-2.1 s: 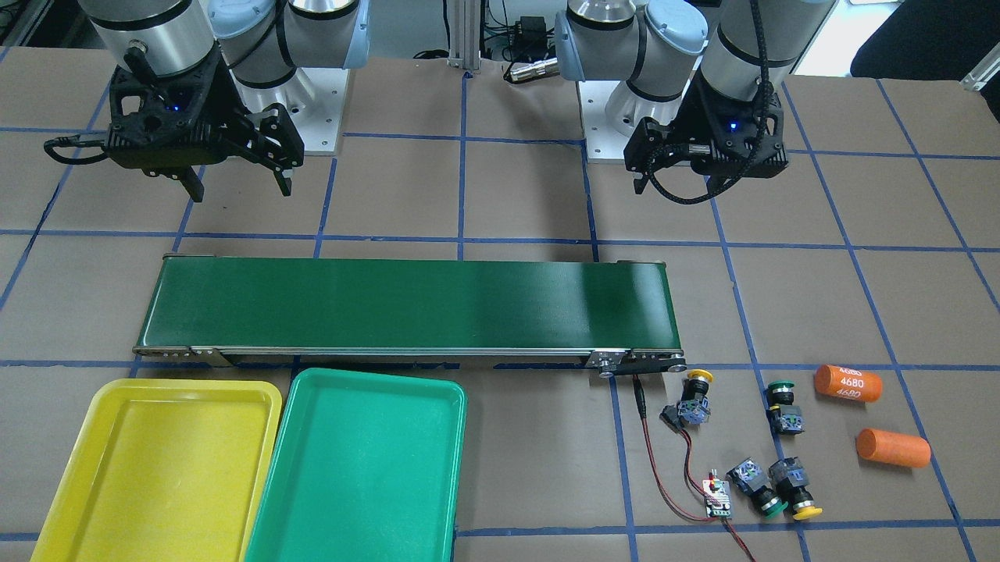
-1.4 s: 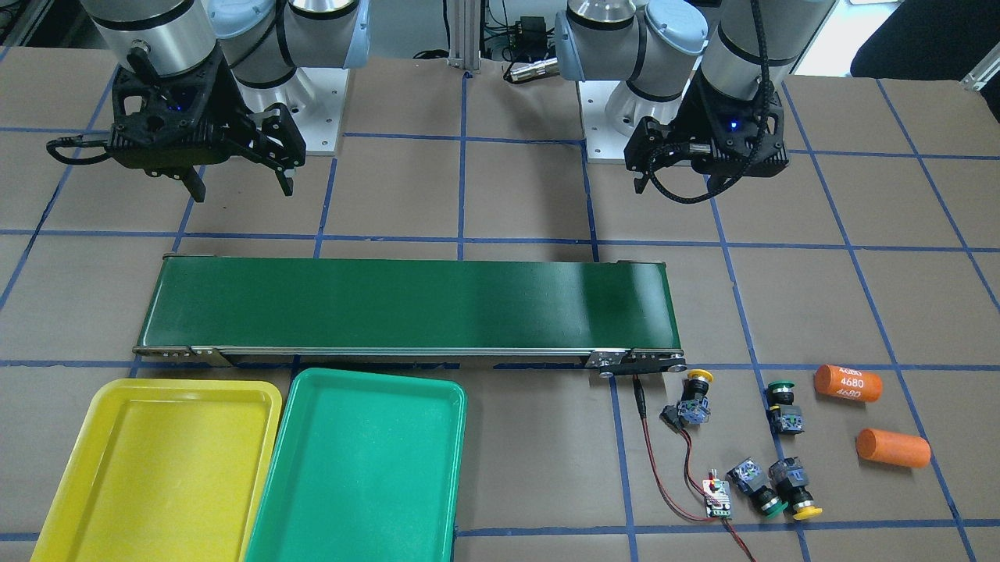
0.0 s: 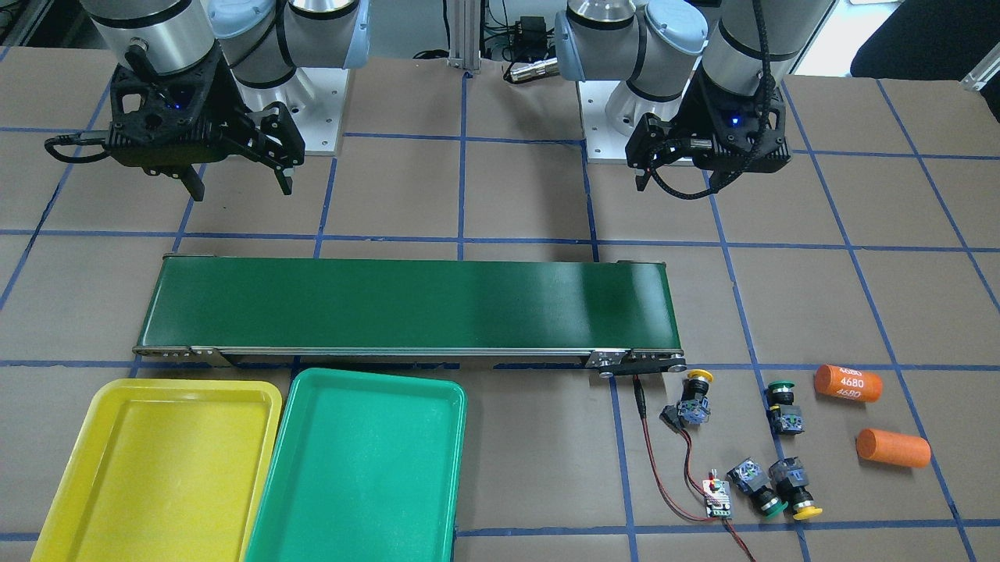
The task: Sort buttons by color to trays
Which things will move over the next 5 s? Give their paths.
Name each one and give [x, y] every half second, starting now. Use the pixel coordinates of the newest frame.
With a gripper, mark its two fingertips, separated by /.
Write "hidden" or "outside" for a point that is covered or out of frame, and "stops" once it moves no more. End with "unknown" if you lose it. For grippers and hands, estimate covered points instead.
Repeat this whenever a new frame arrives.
robot's left gripper: [707, 191]/[641, 188] [726, 191]/[660, 192] [814, 221]/[746, 215] [913, 302]/[841, 291] [978, 401]/[905, 389] [957, 451]/[894, 446] [932, 459]/[874, 457] stops

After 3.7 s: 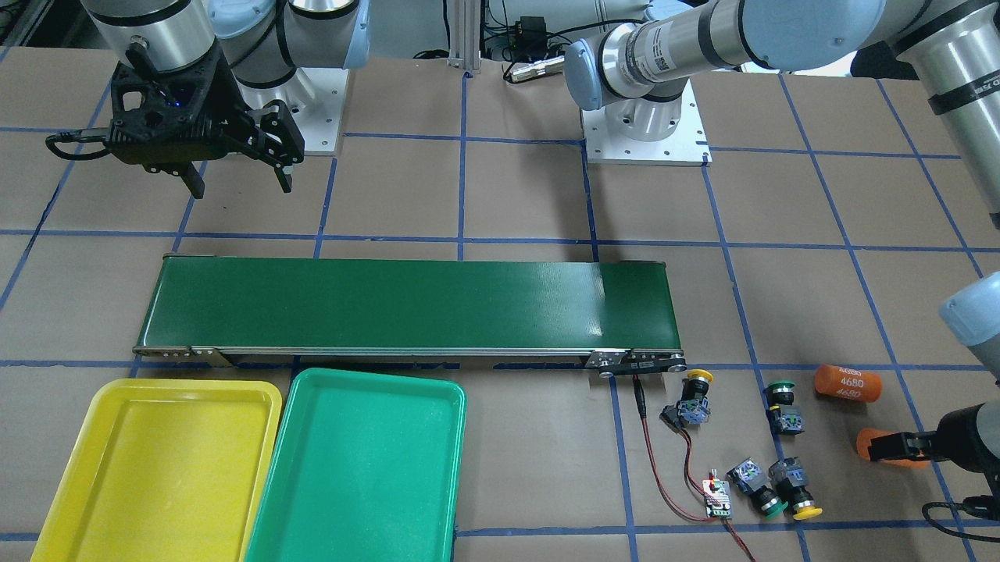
plain orange cylinder: [892, 448] [892, 448] [892, 448] [892, 448] [889, 445] [878, 428] [844, 364] [770, 334] [686, 317] [661, 315] [648, 313]
robot's left gripper: [931, 455]/[873, 454] [930, 457]/[871, 452] [938, 457]/[878, 451] [928, 458]/[870, 451] [916, 457]/[861, 450] [909, 443]/[857, 436] [888, 385]/[832, 378] [779, 336]/[723, 328] [707, 329]/[653, 318] [683, 321]/[632, 309] [678, 319]/[627, 307]

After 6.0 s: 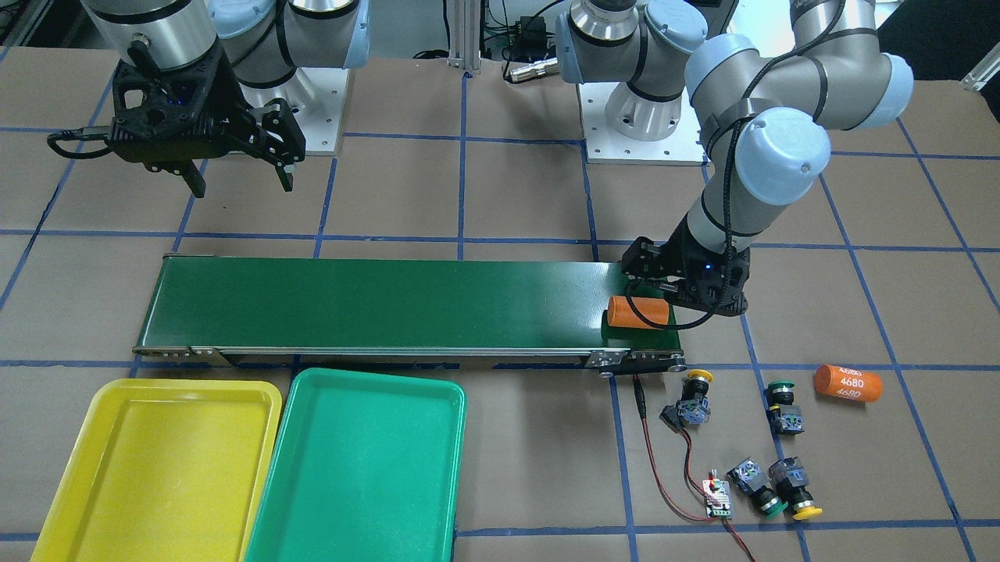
plain orange cylinder: [637, 312] [627, 310] [617, 309] [607, 309] [596, 309] [586, 309] [575, 309] [564, 309] [553, 309] [543, 309] [532, 309]
orange cylinder marked 4680: [847, 382] [847, 382] [847, 382] [847, 382] [847, 382] [847, 382] [847, 382] [847, 382] [849, 382] [850, 381] [827, 351]
robot's left gripper: [698, 298]/[639, 287] [819, 314]/[757, 309] [887, 358]/[826, 350] [881, 391]/[824, 381] [876, 393]/[820, 382] [883, 395]/[826, 384] [883, 396]/[826, 384] [881, 396]/[824, 385] [878, 393]/[822, 382] [869, 389]/[818, 379] [858, 360]/[804, 350]

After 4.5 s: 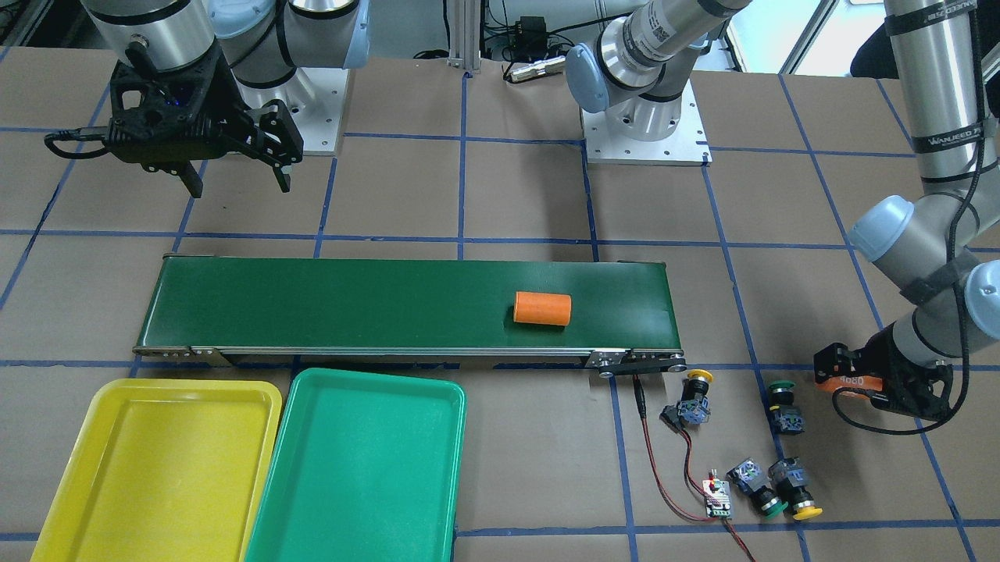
plain orange cylinder: [542, 309] [531, 309] [521, 309] [510, 308] [500, 308] [487, 308] [476, 307] [465, 307] [454, 306] [442, 306] [430, 306]
orange cylinder marked 4680: [850, 381] [825, 348] [770, 328] [710, 311] [651, 293] [645, 293] [634, 295] [623, 296] [612, 297] [601, 297] [590, 297]
robot's left gripper: [869, 388]/[818, 377] [854, 357]/[800, 347] [761, 312]/[708, 305] [689, 296]/[639, 289] [672, 297]/[623, 291] [671, 294]/[617, 288] [688, 277]/[630, 270] [769, 288]/[707, 287] [839, 335]/[779, 334] [834, 383]/[777, 380] [817, 408]/[763, 404]

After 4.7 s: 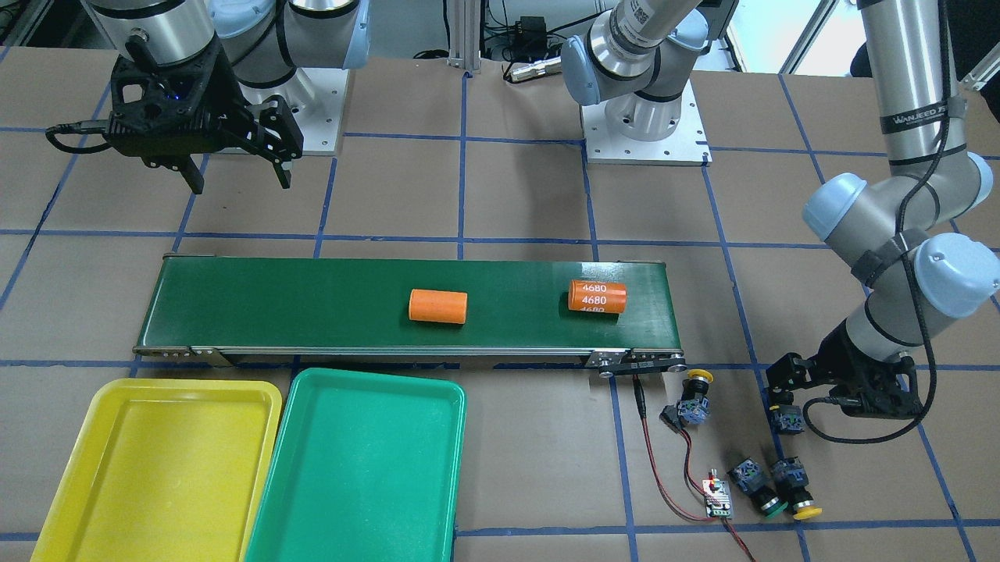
plain orange cylinder: [437, 306] [426, 306] [414, 306] [403, 306] [391, 306] [379, 306] [367, 306] [356, 306] [344, 306] [332, 305] [320, 305]
orange cylinder marked 4680: [597, 297] [586, 297] [575, 297] [564, 297] [553, 297] [542, 297] [531, 297] [519, 297] [507, 297] [495, 297] [484, 297]
green push button: [784, 409] [784, 409] [784, 409] [782, 398] [734, 352] [666, 297] [657, 300] [647, 302] [635, 303] [624, 303] [613, 303]
robot's left gripper: [829, 397]/[773, 394] [810, 410]/[758, 407] [793, 413]/[762, 411] [792, 411]/[767, 409] [755, 361]/[729, 357] [666, 300]/[641, 296] [661, 305]/[637, 301] [661, 308]/[634, 305] [700, 312]/[644, 309] [795, 355]/[733, 357] [825, 397]/[770, 404]
robot's right gripper: [285, 185]/[205, 190] [280, 186]/[199, 191] [271, 196]/[187, 201] [260, 217]/[173, 223] [263, 226]/[176, 234] [268, 223]/[182, 232] [269, 221]/[184, 229] [268, 214]/[183, 221] stops

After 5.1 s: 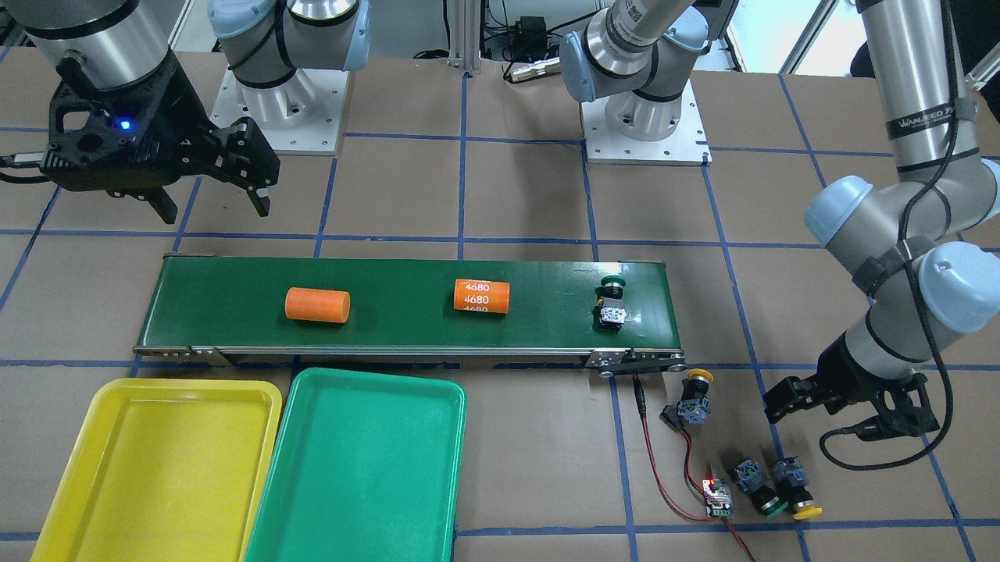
plain orange cylinder: [317, 304] [305, 304] [293, 304] [281, 304] [270, 304] [258, 304] [246, 304] [234, 304] [222, 304] [210, 304] [200, 304]
orange cylinder marked 4680: [481, 297] [469, 297] [458, 297] [447, 297] [436, 297] [425, 297] [414, 297] [403, 295] [391, 295] [379, 295] [369, 295]
green push button: [611, 303] [600, 303] [589, 303] [578, 303] [567, 303] [556, 303] [545, 303] [534, 303] [523, 303] [512, 303] [502, 303]
yellow push button: [795, 489] [795, 489] [795, 489] [795, 489] [793, 480] [789, 466] [783, 450] [702, 368] [676, 332] [658, 306] [645, 306]
robot's left gripper: [824, 408]/[770, 416] [815, 439]/[766, 446] [809, 450]/[768, 456] [810, 458]/[772, 464] [801, 460]/[769, 465] [791, 463]/[773, 466] [775, 424]/[755, 425] [700, 346]/[679, 345] [679, 289]/[659, 288] [669, 285]/[649, 283] [674, 284]/[640, 281]

